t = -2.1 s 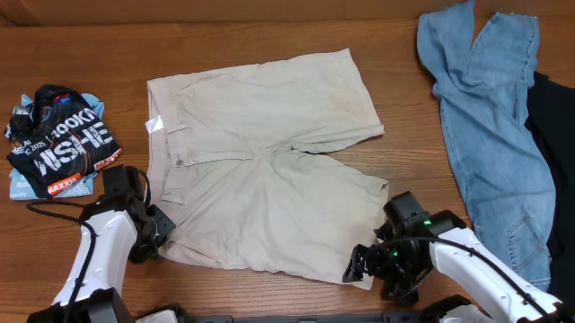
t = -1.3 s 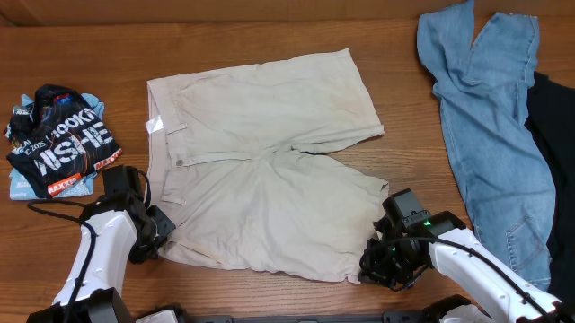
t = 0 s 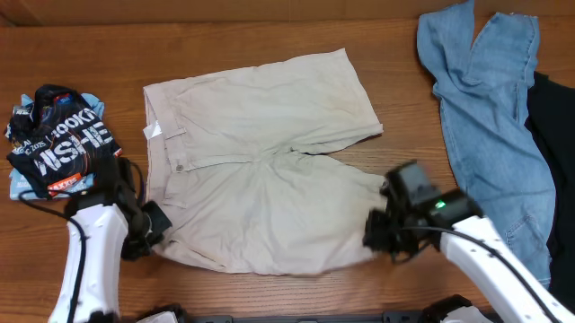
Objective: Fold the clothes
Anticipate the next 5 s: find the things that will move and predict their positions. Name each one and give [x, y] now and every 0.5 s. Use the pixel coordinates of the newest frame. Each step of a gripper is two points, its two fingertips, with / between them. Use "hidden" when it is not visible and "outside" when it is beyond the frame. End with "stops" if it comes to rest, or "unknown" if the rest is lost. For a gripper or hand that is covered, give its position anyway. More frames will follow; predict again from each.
beige shorts: [260, 164] [254, 156] [262, 159] [257, 150] [252, 144] [248, 140] [245, 140] [243, 139] [243, 139] [241, 142] [264, 177]
robot's left gripper: [156, 242]/[156, 242] [141, 231]/[142, 231] [132, 227]/[132, 227] [118, 181]/[118, 181] [116, 145]/[116, 145] [122, 138]/[122, 138] [119, 140]/[128, 133] [112, 148]/[146, 120] [155, 167]/[189, 145] [157, 174]/[192, 153] [163, 211]/[200, 189]
robot's right gripper: [365, 245]/[366, 245] [393, 197]/[393, 197] [416, 168]/[416, 168] [374, 108]/[374, 108] [361, 67]/[361, 67] [349, 74]/[350, 74] [340, 68]/[359, 67] [334, 89]/[372, 85] [332, 131]/[361, 128] [349, 147]/[350, 147] [385, 188]/[385, 188]

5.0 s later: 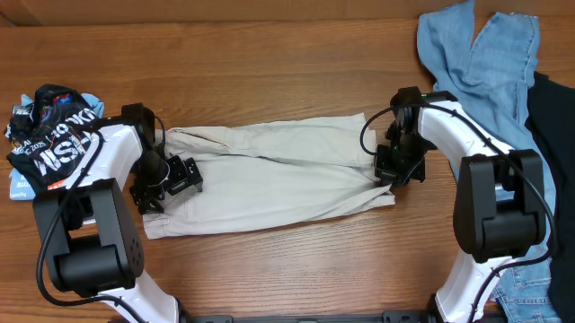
robot's left gripper: [163, 211]/[200, 189] [157, 202]/[195, 183] [157, 202]/[195, 183] [157, 202]/[195, 183] [157, 202]/[195, 183] [157, 202]/[194, 183] [157, 158]/[192, 141] [242, 134]/[274, 136] [254, 111]/[284, 114] [269, 147]/[275, 148] [291, 158]/[291, 158]
robot's right gripper: [385, 188]/[385, 188] [381, 158]/[402, 162] [362, 160]/[381, 163] [359, 162]/[368, 164] [357, 125]/[357, 125] [365, 120]/[373, 121] [353, 166]/[358, 166] [358, 207]/[362, 208] stops

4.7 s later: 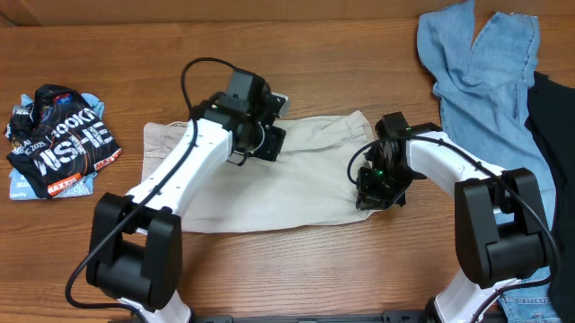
robot's left gripper: [277, 147]/[278, 147] [291, 150]/[292, 150] [258, 110]/[258, 110] [258, 99]/[258, 99] [264, 139]/[264, 139] [238, 132]/[242, 132] [178, 111]/[186, 109] [153, 141]/[164, 139] [134, 181]/[161, 172] [143, 191]/[166, 178] [159, 181]/[171, 174]

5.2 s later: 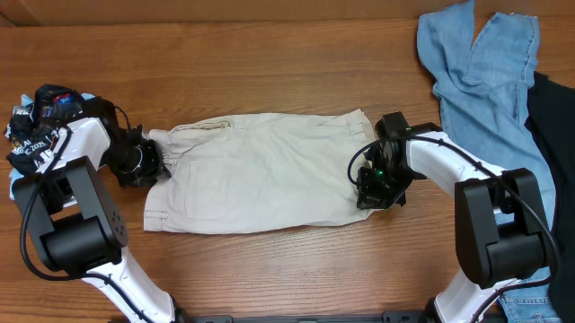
beige shorts: [259, 173] [257, 172] [225, 161] [217, 151] [228, 145] [233, 144] [246, 145] [255, 148] [232, 151] [209, 153] [210, 155]
robot's left gripper: [165, 178]/[170, 175] [163, 176]/[164, 176] [133, 137]/[134, 136] [147, 117]/[147, 116] [171, 105]/[172, 104] [181, 99]/[182, 98] [188, 100]/[189, 100] [246, 113]/[247, 113] [146, 120]/[148, 120] [126, 131]/[127, 130] [125, 139]/[126, 139]
robot's right gripper: [360, 206]/[362, 207] [362, 197]/[364, 197] [295, 163]/[298, 163] [242, 176]/[244, 176] [230, 187]/[232, 188] [231, 197]/[233, 197] [258, 162]/[261, 163] [369, 128]/[373, 129] [373, 131]/[377, 131] [256, 137]/[257, 136] [207, 168]/[208, 168]

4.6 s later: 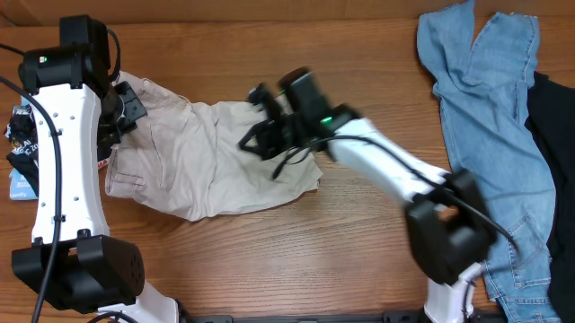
beige shorts: [204, 153] [212, 155] [219, 157] [226, 158] [241, 157] [258, 155] [258, 155] [255, 153] [261, 156] [274, 170] [279, 167]
robot's left gripper: [125, 133]/[126, 132] [127, 139]/[128, 138] [162, 134]/[163, 133] [177, 132]/[178, 132] [209, 118]/[210, 117] [287, 121]/[302, 117] [228, 91]/[241, 87] [223, 105]/[232, 104] [223, 127]/[231, 127] [229, 172]/[229, 172] [209, 111]/[248, 110]
robot's right gripper: [236, 149]/[237, 148] [207, 174]/[207, 174] [207, 182]/[207, 182] [216, 169]/[217, 169] [327, 104]/[330, 104] [377, 99]/[380, 100] [343, 126]/[345, 126] [281, 176]/[283, 175] [303, 183]/[305, 183] [324, 157]/[326, 157] [340, 140]/[342, 140]

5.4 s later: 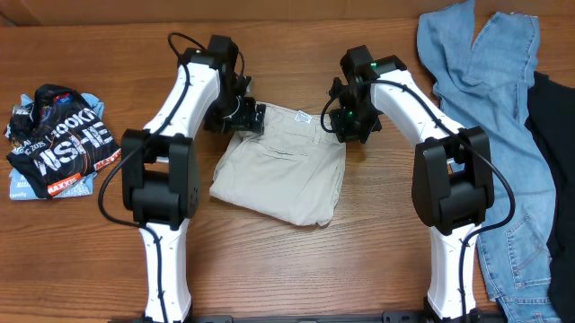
beige shorts: [282, 165] [284, 168] [233, 151] [130, 149] [92, 134] [75, 132] [59, 133] [54, 144] stops
robot's left gripper: [229, 130]/[263, 131] [256, 140]/[258, 140] [196, 118]/[198, 118] [106, 118]/[109, 117] [54, 102]/[57, 102] [18, 102]/[21, 101] [2, 122]/[5, 121] outside [108, 38]/[164, 37] [166, 83]/[216, 88] [145, 120]/[203, 128]
robot's right gripper: [341, 141]/[343, 140] [341, 141]/[343, 141] [364, 75]/[369, 74] [381, 72]/[386, 71] [382, 75]/[387, 74] [382, 78]/[387, 77] [382, 78]/[387, 77] [378, 72]/[395, 69] [399, 32]/[450, 34] [435, 49]/[484, 61] [454, 102]/[511, 106]

